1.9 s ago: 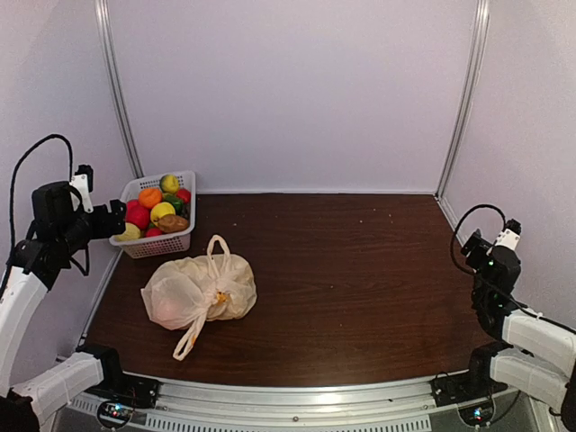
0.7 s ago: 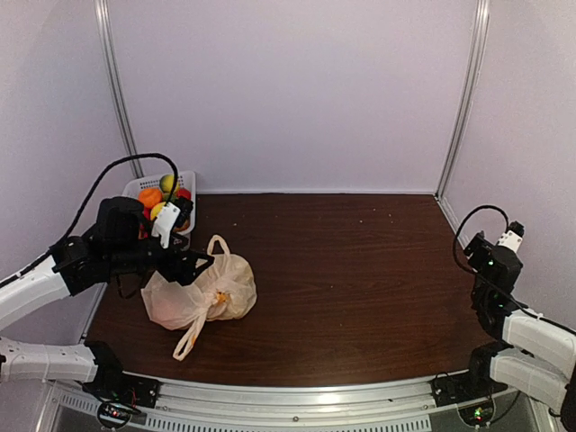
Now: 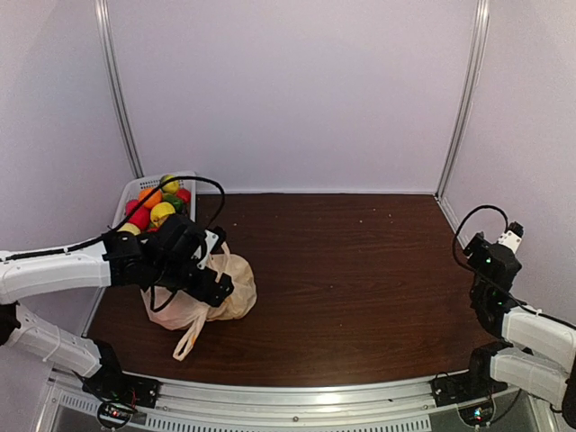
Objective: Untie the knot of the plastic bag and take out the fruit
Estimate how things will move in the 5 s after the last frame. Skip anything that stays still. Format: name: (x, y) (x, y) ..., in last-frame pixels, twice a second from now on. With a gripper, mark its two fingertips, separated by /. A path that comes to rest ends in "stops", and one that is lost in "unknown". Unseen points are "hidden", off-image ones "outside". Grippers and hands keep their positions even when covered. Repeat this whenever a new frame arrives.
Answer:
banana-print plastic bag: (200, 290) (199, 292) (197, 290) (227, 279) (300, 260) (315, 270) (306, 283) (306, 286) stops
robot's left gripper: (200, 272)/(232, 289) (202, 279)/(230, 296) (210, 286)/(215, 289) (222, 266)/(223, 267) (289, 226)/(290, 227) (306, 237)/(307, 238) (303, 260)/(306, 264) (295, 227)/(313, 259) (285, 243)/(296, 268) (281, 257)/(288, 272) (288, 267)/(290, 272)

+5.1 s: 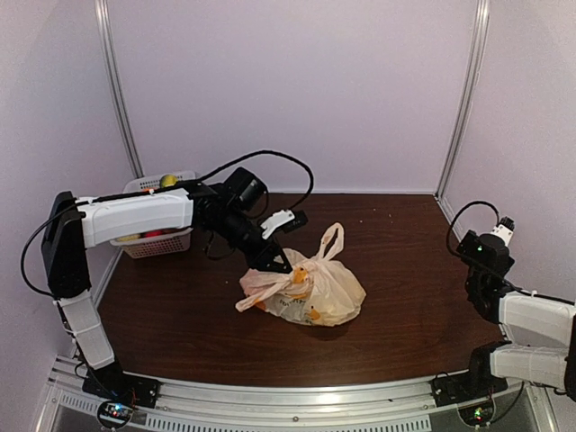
robot's left gripper: (288, 268)/(290, 271) (294, 264)/(294, 264) (290, 258)/(290, 258) (288, 256)/(288, 256) (289, 255)/(289, 255) (291, 258)/(291, 258) (291, 255)/(291, 255) (292, 251)/(292, 251) (286, 244)/(287, 245) (277, 226)/(292, 244) (285, 248)/(294, 259)
robot's right gripper: (473, 233)/(501, 252) (463, 225)/(488, 238) (401, 223)/(430, 221) (334, 250)/(363, 237) (296, 268)/(327, 251) (295, 268)/(323, 255) (312, 257)/(314, 256) (323, 255)/(323, 255) (336, 257)/(336, 257) (315, 260)/(315, 260) (308, 263)/(308, 263)

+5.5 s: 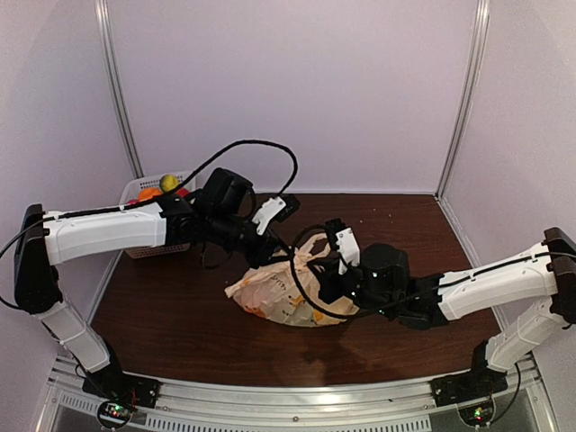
banana-print plastic bag: (297, 286) (299, 285) (302, 284) (308, 284) (308, 286) (308, 287) (308, 288) (308, 288) (309, 285) stops
robot's left gripper: (291, 255)/(292, 256) (296, 249)/(296, 249) (296, 247)/(296, 247) (293, 246)/(293, 246) (294, 251)/(294, 251) (295, 252)/(295, 253) (295, 253)/(295, 253) (294, 253)/(294, 253) (292, 252)/(292, 252) (287, 243)/(287, 243) (284, 241)/(286, 243)
robot's right gripper: (310, 262)/(310, 262) (325, 257)/(325, 257) (335, 257)/(335, 257) (348, 255)/(349, 255) (345, 225)/(376, 226) (319, 242)/(347, 237) (320, 246)/(340, 243) (326, 248)/(330, 247) (333, 242)/(333, 242) (356, 236)/(356, 236) (363, 241)/(363, 241)

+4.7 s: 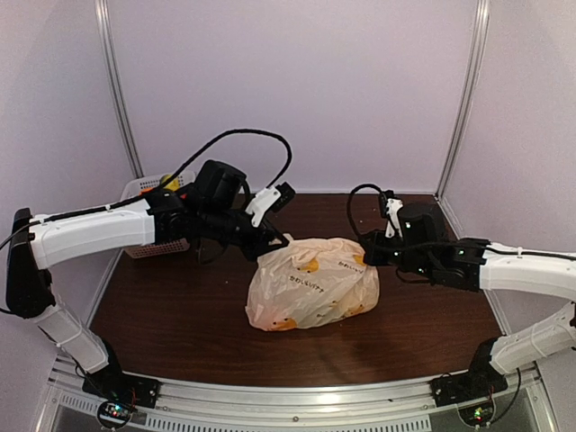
robot's left gripper: (286, 242)/(286, 243) (279, 236)/(290, 249) (304, 225)/(324, 254) (314, 245)/(331, 265) (305, 239)/(321, 256) (309, 248)/(317, 256) (317, 254)/(318, 254) (321, 253)/(321, 253) (321, 256)/(321, 257) (320, 258)/(320, 258) (316, 258)/(316, 259)
robot's right gripper: (361, 239)/(361, 239) (361, 241)/(370, 242) (372, 246)/(394, 245) (376, 251)/(396, 249) (372, 252)/(392, 250) (370, 252)/(389, 251) (363, 248)/(386, 244) (348, 246)/(361, 241) (341, 251)/(353, 246) (340, 252)/(348, 249) (350, 245)/(350, 245)

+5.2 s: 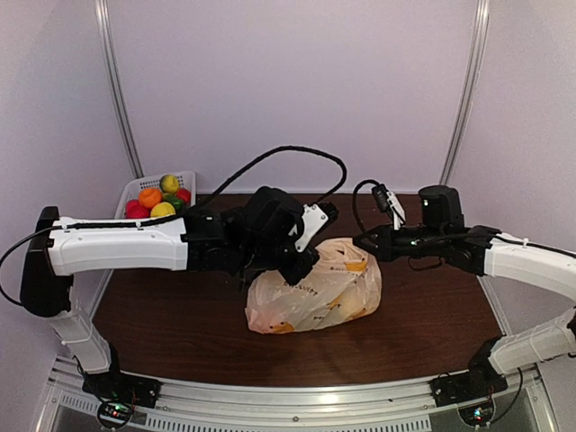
banana-print plastic bag: (313, 286) (317, 279) (316, 285) (316, 285) (314, 270) (313, 244) (327, 258) (329, 260) (329, 260) (326, 256) (325, 236)
robot's left gripper: (314, 252)/(314, 252) (295, 245)/(296, 245) (294, 252)/(294, 252) (297, 249)/(297, 249) (295, 248)/(296, 248) (231, 195)/(234, 196) (220, 208)/(230, 211) (296, 181)/(315, 193) (320, 178)/(342, 189) (328, 190)/(336, 195) (299, 136)/(299, 136)
robot's right gripper: (354, 241)/(354, 241) (377, 232)/(377, 232) (379, 245)/(384, 244) (363, 235)/(377, 233) (359, 236)/(359, 236) (399, 196)/(399, 196) (404, 222)/(404, 222) (402, 221)/(402, 221) (400, 220)/(400, 220) (399, 219)/(399, 219) (391, 164)/(391, 164)

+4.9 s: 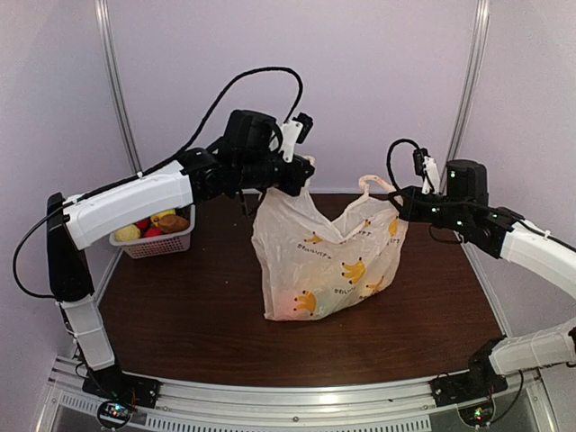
banana-print plastic bag: (324, 252) (329, 242) (333, 249) (336, 249) (336, 251) (335, 255) (332, 258) (330, 261) (329, 262) (327, 264) (326, 269)
robot's left gripper: (313, 171)/(313, 172) (271, 129)/(271, 130) (243, 213)/(257, 224) (251, 184)/(282, 202) (269, 184)/(286, 193) (243, 220)/(243, 220) (234, 247)/(234, 247) (231, 260)/(231, 260) (230, 259)/(231, 259) (231, 250)/(232, 250) (232, 245)/(233, 245)
robot's right gripper: (391, 196)/(391, 196) (412, 139)/(412, 139) (373, 248)/(373, 247) (366, 253)/(366, 252) (368, 259)/(369, 258) (404, 254)/(407, 253) (424, 233)/(443, 235) (358, 218)/(387, 212) (339, 229)/(346, 227) (352, 262)/(352, 262) (355, 334)/(355, 333)

